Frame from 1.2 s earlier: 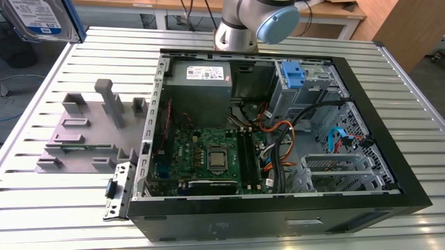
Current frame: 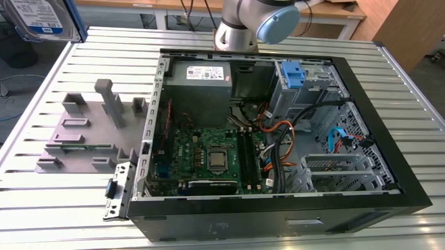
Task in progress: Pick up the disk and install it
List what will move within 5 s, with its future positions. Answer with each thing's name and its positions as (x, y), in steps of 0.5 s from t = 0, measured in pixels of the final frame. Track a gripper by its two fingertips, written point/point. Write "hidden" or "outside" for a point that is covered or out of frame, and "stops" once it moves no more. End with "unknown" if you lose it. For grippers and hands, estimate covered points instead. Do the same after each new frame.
hard disk in blue caddy: (41, 6) (46, 6) (52, 7) (57, 7) (63, 7) (70, 8) (77, 8) (84, 9) (91, 9) (97, 10) (106, 10)

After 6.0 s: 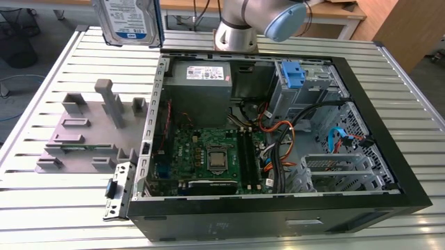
hard disk in blue caddy: (127, 12) (133, 12) (140, 12) (149, 13) (157, 14) (164, 14) (169, 15) (172, 15) (176, 15) (182, 16) (189, 16)

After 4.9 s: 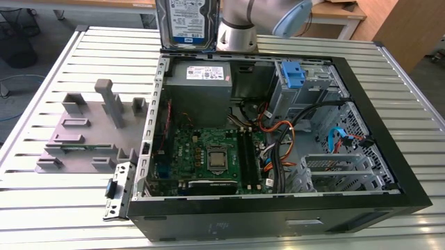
hard disk in blue caddy: (188, 16) (192, 18) (197, 20) (206, 22) (214, 25) (220, 27) (225, 30) (230, 34) (235, 37) (240, 42) (245, 46)
black two-finger gripper: outside outside outside outside outside outside (228, 4)/(227, 0) (233, 8)/(232, 2) (238, 12)/(237, 4) (243, 17)/(242, 8) (249, 21)/(248, 12)

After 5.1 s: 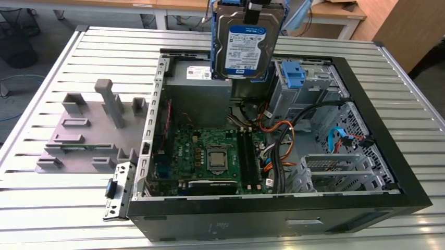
hard disk in blue caddy: (245, 47) (248, 50) (249, 54) (251, 58) (252, 63) (254, 68) (255, 74) (256, 78) (258, 83) (260, 87) (261, 88)
black two-finger gripper: (250, 22)/(249, 13) (253, 26)/(252, 17) (255, 30)/(254, 21) (256, 34)/(255, 25) (258, 39)/(257, 29) (260, 44)/(259, 34) (262, 50)/(260, 40) (263, 54)/(262, 44) (265, 59)/(263, 49) (267, 64)/(264, 53) (268, 65)/(266, 54)

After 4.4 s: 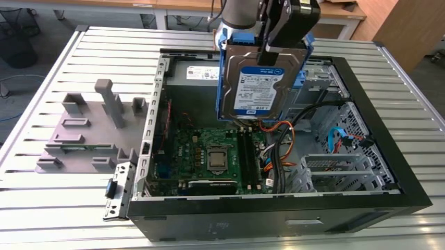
hard disk in blue caddy: (259, 87) (261, 88) (263, 89) (269, 90) (274, 90) (277, 90) (278, 93) (281, 99) (283, 106) (285, 113) (287, 122)
black two-finger gripper: (266, 64)/(264, 53) (267, 65)/(265, 54) (270, 66)/(268, 55) (277, 67)/(275, 56) (282, 67)/(280, 56) (285, 67)/(282, 56) (287, 71)/(284, 59) (289, 76)/(286, 65) (292, 84)/(289, 72) (295, 92)/(292, 79) (298, 101)/(295, 87)

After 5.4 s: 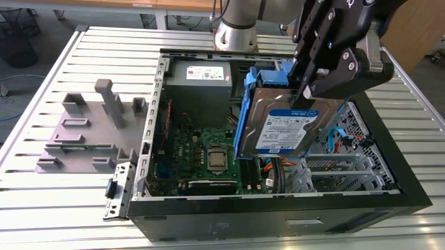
hard disk in blue caddy: (289, 127) (292, 129) (301, 129) (310, 129) (321, 130) (332, 130) (341, 131) (350, 132) (357, 132) (365, 132) (371, 133)
black two-finger gripper: (300, 107)/(297, 93) (304, 109)/(301, 95) (314, 109)/(309, 95) (325, 110)/(321, 96) (339, 110)/(333, 97) (352, 111)/(345, 98) (363, 112)/(356, 98) (373, 113)/(366, 99) (382, 114)/(374, 100) (391, 114)/(383, 100) (399, 115)/(390, 101)

